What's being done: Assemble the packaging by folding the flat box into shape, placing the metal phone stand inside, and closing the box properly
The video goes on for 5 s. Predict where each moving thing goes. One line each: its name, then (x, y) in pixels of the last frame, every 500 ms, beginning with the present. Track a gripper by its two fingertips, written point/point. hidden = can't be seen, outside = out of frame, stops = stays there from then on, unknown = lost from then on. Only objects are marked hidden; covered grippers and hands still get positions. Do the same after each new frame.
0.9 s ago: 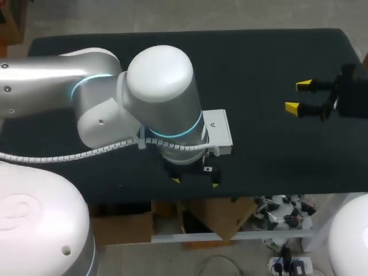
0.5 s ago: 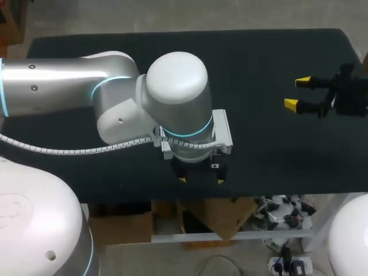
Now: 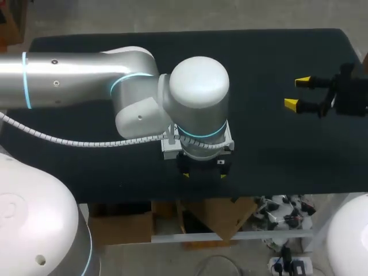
white cardboard box: (195, 135) (195, 135) (194, 130) (191, 117) (189, 102) (186, 86) (183, 73) (182, 63) stops
left gripper: (189, 177)/(222, 178) (186, 167)/(219, 166) (183, 158)/(214, 156) (180, 144)/(210, 141) (177, 127)/(207, 124) (175, 110)/(203, 107) (173, 95)/(200, 92) (172, 84)/(199, 82) (170, 83)/(193, 82) (166, 87)/(179, 84) (161, 91)/(166, 87)
right gripper: (296, 83)/(285, 103) (297, 79)/(285, 99) (297, 75)/(286, 97) stops

